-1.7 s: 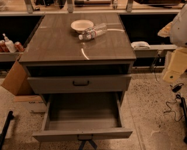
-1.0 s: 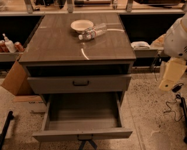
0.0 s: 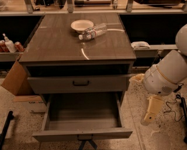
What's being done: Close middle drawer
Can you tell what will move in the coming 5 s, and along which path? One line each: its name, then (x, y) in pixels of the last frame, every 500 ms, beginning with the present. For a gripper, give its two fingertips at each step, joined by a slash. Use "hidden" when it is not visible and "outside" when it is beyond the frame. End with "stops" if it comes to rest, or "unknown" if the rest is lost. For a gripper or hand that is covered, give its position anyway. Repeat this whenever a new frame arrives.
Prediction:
robot gripper: (129, 80)/(144, 124) (126, 90)/(141, 134) (122, 99)/(138, 144) (119, 106)/(136, 149) (116, 113)/(132, 149) (114, 124)/(125, 148) (116, 137)/(118, 142) (116, 138)/(117, 141) (114, 140)/(115, 143) (113, 143)/(115, 145) (114, 145)/(116, 147)

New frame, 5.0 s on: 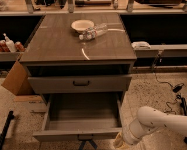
gray drawer with black handle: (83, 118) (83, 118) (83, 117) (83, 115) (83, 113) (83, 111) (83, 109) (83, 107) (83, 104) (83, 103) (83, 101)
robot gripper: (114, 145)/(116, 147) (115, 144)/(116, 146) (115, 141)/(116, 143) (115, 137)/(116, 139) (115, 135)/(116, 137) (115, 132)/(116, 134) (115, 128)/(116, 130) (114, 124)/(115, 126) (111, 119)/(112, 121) (110, 116)/(111, 118) (108, 113)/(110, 115)

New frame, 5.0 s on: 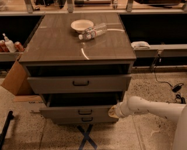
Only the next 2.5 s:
gray drawer with black handle: (83, 101) (83, 99) (83, 97) (83, 96) stops
robot gripper: (108, 113)/(110, 115) (108, 111)/(109, 113) (108, 108)/(109, 110) (108, 105)/(109, 107) (109, 106)/(110, 109) (110, 108)/(111, 110)

